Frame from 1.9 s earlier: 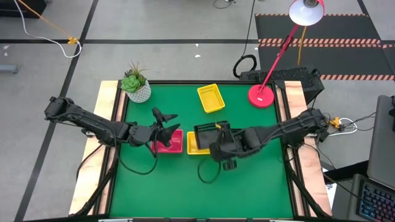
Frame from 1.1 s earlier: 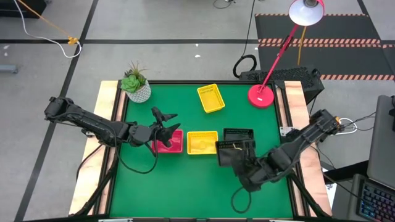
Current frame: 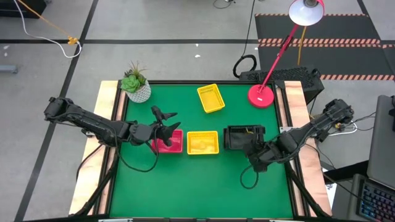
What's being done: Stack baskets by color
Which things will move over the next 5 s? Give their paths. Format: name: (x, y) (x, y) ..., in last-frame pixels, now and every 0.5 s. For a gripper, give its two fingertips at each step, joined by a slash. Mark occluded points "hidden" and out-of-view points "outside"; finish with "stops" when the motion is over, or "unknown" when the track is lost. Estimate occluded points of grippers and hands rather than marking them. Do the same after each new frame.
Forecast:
robot's left gripper: (178, 113)/(181, 122) (181, 115)/(183, 124) (185, 120)/(186, 130) (185, 120)/(186, 130) (185, 120)/(186, 130) (185, 120)/(186, 130) (185, 119)/(186, 129) (185, 119)/(186, 129) (185, 119)/(186, 129) (185, 115)/(186, 125) (184, 115)/(187, 125)
robot's right gripper: (247, 148)/(247, 148) (243, 143)/(243, 143) (241, 141)/(241, 141) (241, 142)/(241, 141) (242, 143)/(242, 142) (240, 143)/(240, 143) (239, 144)/(239, 144) (240, 145)/(240, 144) (238, 151)/(239, 144) (231, 142)/(232, 134) (224, 112)/(226, 104)

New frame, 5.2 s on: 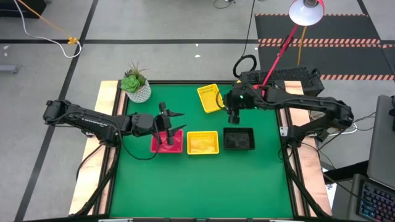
yellow plastic basket: (211, 98) (211, 98) (211, 98) (211, 98) (212, 99) (211, 100) (211, 104) (212, 115) (213, 129) (213, 143) (211, 144)
robot's left gripper: (184, 115)/(187, 125) (184, 115)/(187, 125) (184, 115)/(187, 125) (184, 115)/(187, 125) (184, 115)/(187, 125) (184, 115)/(187, 125) (184, 114)/(187, 124) (188, 123)/(189, 134) (199, 141)/(199, 153) (205, 148)/(203, 159) (205, 149)/(203, 158)
robot's right gripper: (221, 108)/(222, 100) (216, 108)/(216, 101) (214, 113)/(213, 107) (214, 111)/(213, 105) (214, 109)/(214, 109) (213, 109)/(213, 109) (215, 110)/(215, 109) (222, 123)/(222, 123) (226, 139)/(226, 139) (226, 149)/(226, 149) (224, 150)/(223, 150)

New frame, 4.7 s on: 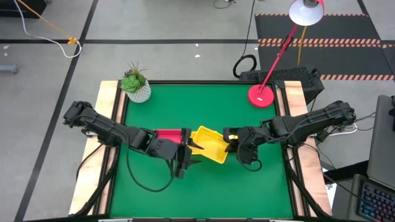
yellow plastic basket: (211, 144) (210, 143) (210, 143) (209, 141) (207, 138) (207, 139) (207, 144) (204, 136) (204, 139) (204, 141) (203, 142)
robot's left gripper: (204, 149)/(202, 161) (208, 151)/(206, 157) (207, 152)/(207, 155) (207, 152)/(207, 153) (207, 150)/(207, 150) (209, 150)/(209, 150) (210, 155)/(210, 155) (206, 148)/(206, 148) (206, 149)/(206, 149) stops
robot's right gripper: (225, 150)/(225, 150) (223, 150)/(223, 150) (224, 150)/(223, 150) (223, 149)/(221, 145) (228, 156)/(227, 146) (239, 173)/(239, 162) (240, 171)/(240, 160) stops

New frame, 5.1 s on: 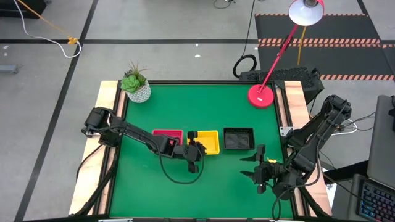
robot's left gripper: (206, 149)/(206, 153) (205, 146)/(205, 150) (194, 129)/(194, 133) (189, 134)/(190, 138) (189, 132)/(189, 132) (175, 129)/(175, 130) (168, 129)/(168, 130) (168, 131)/(168, 131) (166, 134)/(166, 134) stops
robot's right gripper: (240, 171)/(240, 160) (240, 171)/(240, 160) (242, 161)/(243, 153) (243, 151)/(243, 150) (246, 144)/(246, 144) (246, 140)/(246, 140) (244, 140)/(244, 140) (244, 141)/(244, 141) (245, 142)/(245, 142) (249, 139)/(249, 139) (248, 131)/(248, 131)

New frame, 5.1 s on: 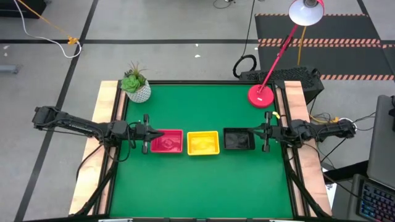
robot's left gripper: (165, 134)/(165, 135) (165, 134)/(165, 135) (164, 134)/(164, 134) (161, 133)/(161, 133) (157, 132)/(157, 132) stops

